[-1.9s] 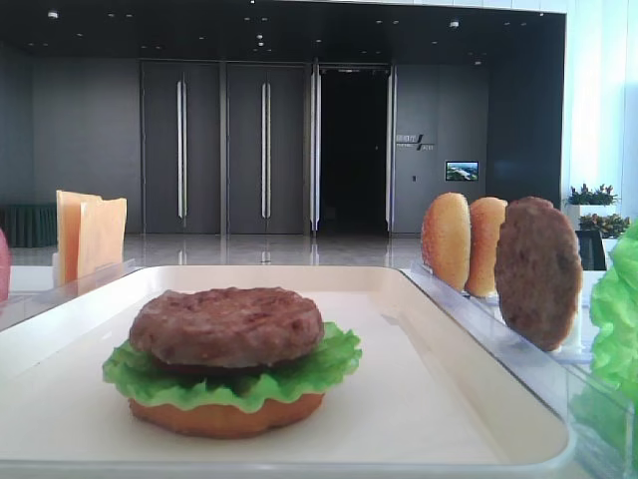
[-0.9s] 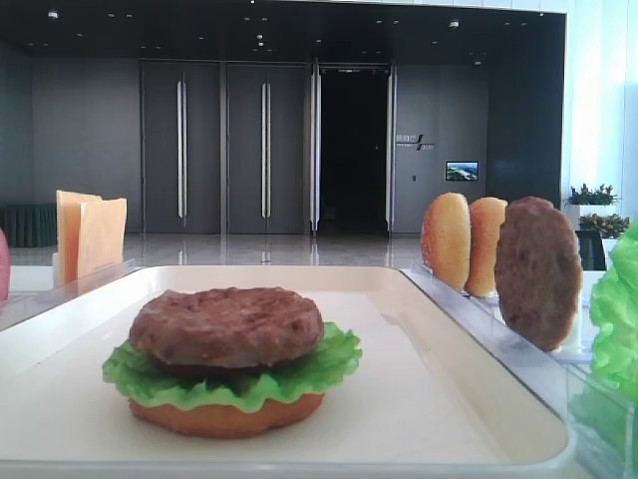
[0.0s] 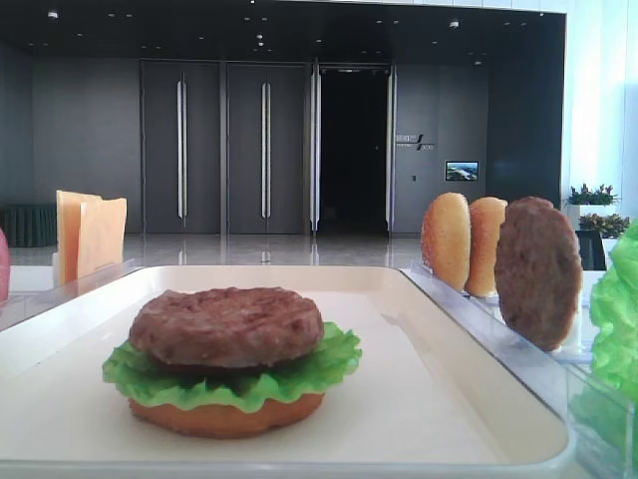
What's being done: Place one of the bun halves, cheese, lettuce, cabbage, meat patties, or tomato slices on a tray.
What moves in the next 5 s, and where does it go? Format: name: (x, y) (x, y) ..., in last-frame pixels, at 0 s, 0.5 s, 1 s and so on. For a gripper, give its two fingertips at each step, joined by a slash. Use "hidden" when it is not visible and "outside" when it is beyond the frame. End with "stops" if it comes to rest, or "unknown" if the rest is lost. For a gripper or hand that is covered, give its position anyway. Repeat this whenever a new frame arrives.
robot's left gripper: outside outside outside outside outside outside/(13, 105) (48, 137)/(108, 137) (71, 166)/(132, 163) (93, 169)/(152, 163) (94, 188)/(153, 183) (94, 213)/(152, 208)

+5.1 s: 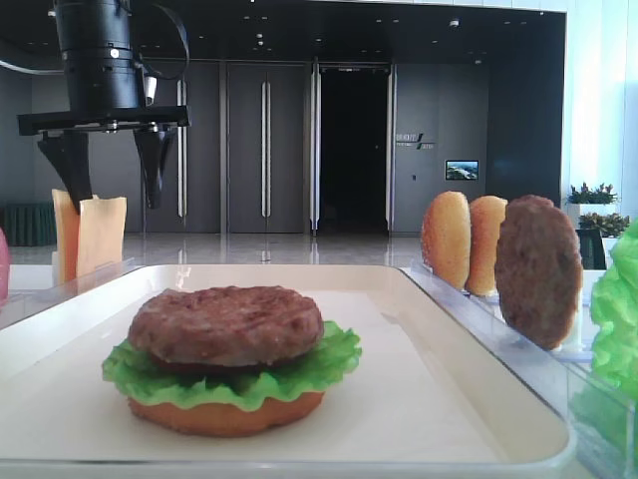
yellow cheese slice: (101, 241) (101, 241) (101, 241) (101, 239) (112, 207) (114, 112) (70, 53) hidden hidden hidden (125, 91)
robot's left gripper: (91, 213)/(150, 209) (91, 212)/(144, 210) (88, 225)/(140, 223) (95, 225)/(112, 225) (109, 194)/(111, 194) (115, 89)/(118, 89) (78, 25)/(81, 24) outside outside outside (109, 57)/(112, 53)

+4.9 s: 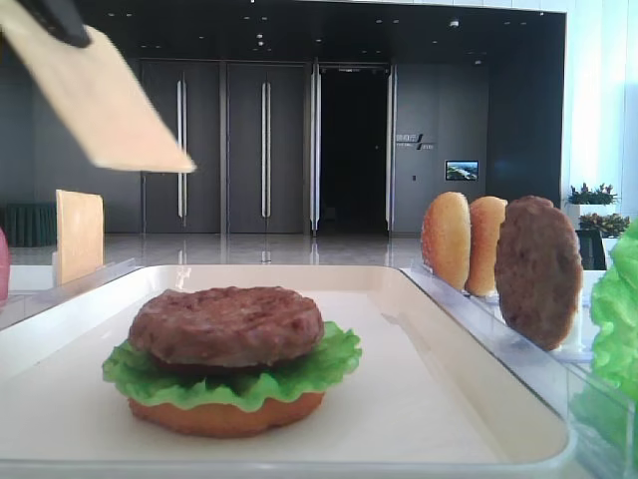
yellow cheese slice: (97, 94) (243, 86) (254, 108) (239, 149) (236, 190) (227, 209) (216, 232) (228, 222) (248, 229) (246, 249) (245, 256)
robot's left gripper: (57, 59)/(60, 56) (222, 77)/(225, 73) (235, 84)/(237, 80) (216, 127)/(218, 122) (213, 160)/(215, 156) (206, 178)/(209, 173) (188, 205)/(191, 202) (203, 189)/(206, 185) (229, 192)/(232, 187) (222, 215)/(225, 211) (221, 226)/(224, 222)

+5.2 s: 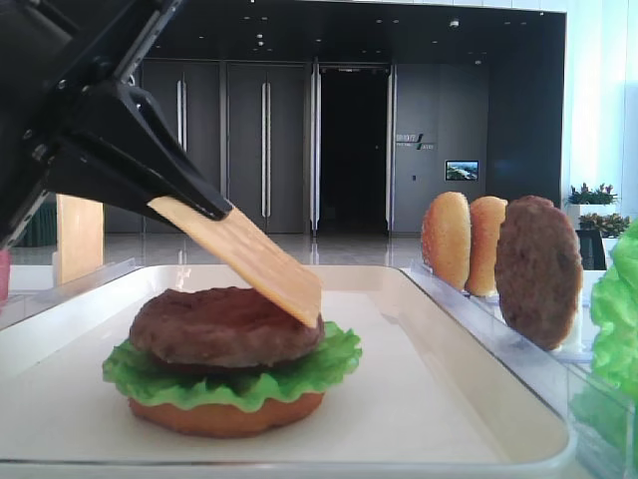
yellow cheese slice: (245, 256) (235, 266) (227, 286) (227, 294) (226, 302) stops
robot's left gripper: (221, 226)/(224, 222) (206, 246)/(240, 198) (166, 287)/(232, 203) (148, 300)/(222, 210) (112, 310)/(193, 231) (108, 243)/(184, 177) (141, 110)/(198, 72) (65, 93)/(128, 78) outside outside outside

